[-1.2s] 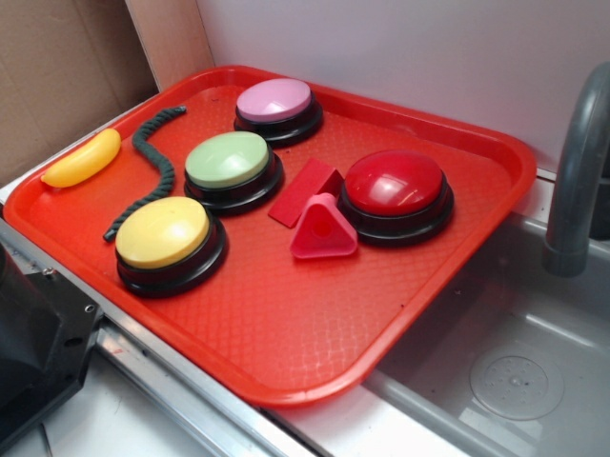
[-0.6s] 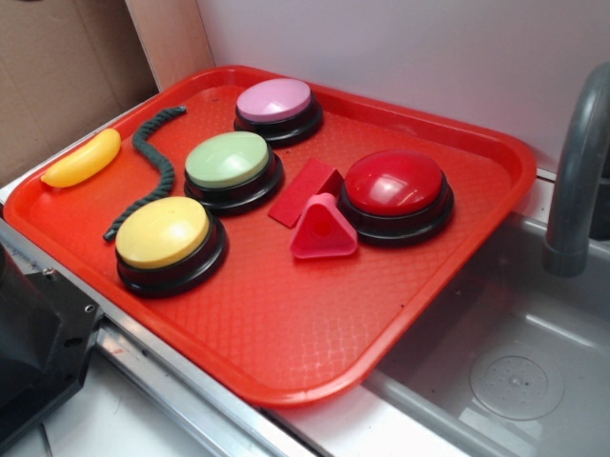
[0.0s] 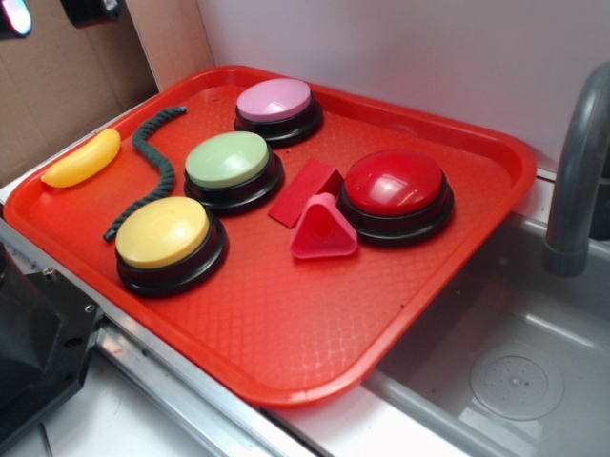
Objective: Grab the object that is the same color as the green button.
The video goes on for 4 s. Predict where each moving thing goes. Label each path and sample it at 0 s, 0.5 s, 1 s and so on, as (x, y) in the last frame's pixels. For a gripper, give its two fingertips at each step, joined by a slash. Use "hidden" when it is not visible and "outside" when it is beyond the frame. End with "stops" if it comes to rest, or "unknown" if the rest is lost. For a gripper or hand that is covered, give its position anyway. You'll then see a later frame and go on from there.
dark green rope: (158, 163) (158, 163) (158, 163) (158, 163) (158, 163) (150, 166) (134, 164) (117, 121) (106, 95)
robot's right gripper: (31, 43)/(102, 31) (58, 96)/(127, 72) (98, 141)/(161, 116) (119, 177)/(177, 151) (128, 179)/(178, 155) (139, 173)/(162, 161) (125, 159)/(143, 152) (109, 83)/(128, 77) (130, 68)/(147, 68)

